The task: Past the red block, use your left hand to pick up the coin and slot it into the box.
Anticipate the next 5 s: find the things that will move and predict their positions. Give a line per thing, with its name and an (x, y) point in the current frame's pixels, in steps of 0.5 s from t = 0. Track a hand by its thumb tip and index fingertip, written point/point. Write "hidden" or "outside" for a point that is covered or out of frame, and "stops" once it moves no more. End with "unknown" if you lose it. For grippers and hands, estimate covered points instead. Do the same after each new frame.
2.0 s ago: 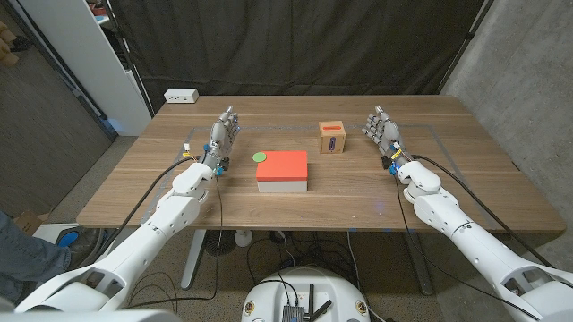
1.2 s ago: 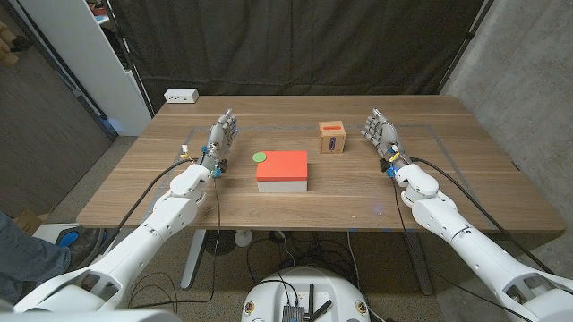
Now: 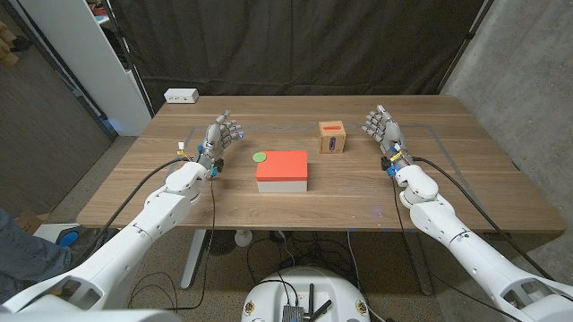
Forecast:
left robot hand: (227, 112)/(235, 122) (226, 112)/(239, 126) (230, 115)/(240, 127) (232, 122)/(240, 129) (234, 129)/(237, 131) (233, 134)/(235, 136) (231, 139)/(233, 141) (228, 143)/(230, 146) (231, 146)/(233, 150) (236, 147)/(238, 153) (240, 149)/(243, 154)
right robot hand: (380, 106)/(372, 113) (381, 106)/(372, 114) (382, 107)/(373, 115) (382, 109)/(374, 116) (382, 110)/(373, 116) (381, 111)/(373, 117) (380, 112)/(372, 118) (381, 111)/(372, 117) (385, 111)/(375, 118) (388, 112)/(377, 118) (391, 113)/(380, 119)

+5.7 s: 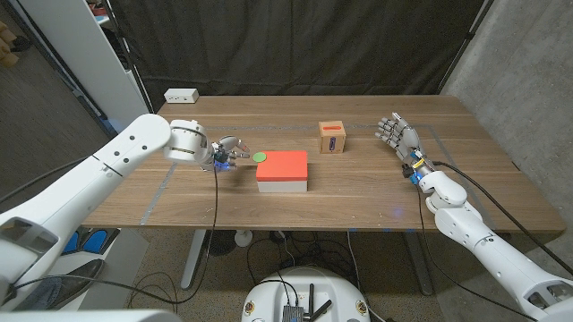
green coin: (260, 157) (260, 157) (260, 157) (260, 157) (260, 157) (261, 157) (261, 157) (259, 153) (257, 144) (255, 136) (253, 128)
left robot hand: (247, 150)/(249, 156) (250, 153)/(253, 158) (252, 154)/(254, 159) (254, 155)/(255, 159) (257, 156)/(256, 160) (257, 157)/(256, 160) (257, 157)/(256, 160) (256, 153)/(255, 156) (254, 145)/(253, 148) (252, 138)/(251, 138) (250, 130)/(250, 128)
right robot hand: (394, 114)/(383, 119) (394, 114)/(383, 120) (395, 115)/(384, 121) (396, 116)/(385, 122) (397, 117)/(386, 123) (398, 118)/(386, 124) (398, 120)/(387, 125) (397, 121)/(386, 126) (400, 121)/(389, 125) stops

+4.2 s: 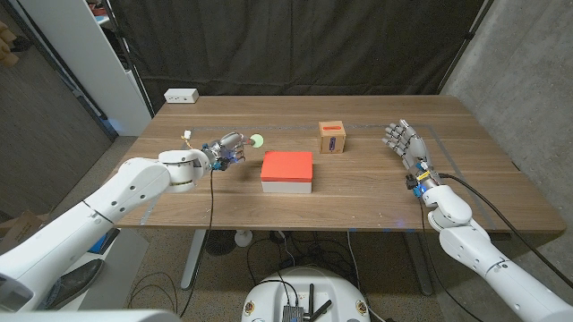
green coin: (256, 140) (253, 133) (254, 123) (260, 114) (266, 108) (272, 103) (282, 99) (295, 99) (305, 101) (316, 103) hidden
left robot hand: (253, 142)/(252, 144) (251, 135)/(250, 134) (252, 126)/(251, 123) (256, 115)/(255, 112) (262, 110)/(260, 106) (269, 105)/(267, 100) (280, 101)/(278, 97) (292, 100)/(290, 97) (304, 101)/(301, 98) (316, 102)/(312, 98) (323, 105)/(318, 102)
right robot hand: (402, 121)/(391, 125) (403, 121)/(393, 125) (404, 123)/(393, 126) (406, 123)/(394, 127) (405, 124)/(394, 128) (405, 125)/(394, 129) (407, 126)/(395, 130) (408, 127)/(397, 131) (412, 127)/(399, 131) stops

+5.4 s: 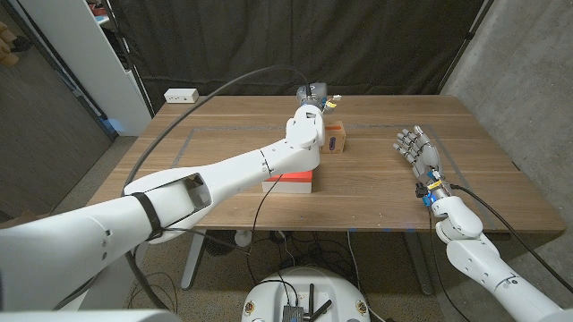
left robot hand: (328, 108)/(323, 105) (331, 114)/(327, 110) (333, 117)/(329, 114) (333, 120)/(329, 116) (335, 122)/(330, 119) (335, 123)/(330, 120) stops

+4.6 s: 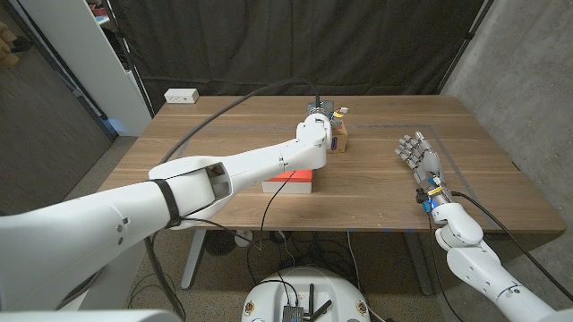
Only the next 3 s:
left robot hand: (338, 123)/(331, 118) (339, 124)/(331, 117) (338, 123)/(330, 115) (333, 118)/(326, 110) (326, 114)/(319, 106) (315, 112)/(306, 102) (300, 117)/(290, 105)
right robot hand: (418, 133)/(406, 137) (417, 133)/(405, 136) (416, 132)/(403, 136) (413, 131)/(401, 135) (410, 130)/(399, 133) (403, 129)/(394, 132) (394, 130)/(386, 133)

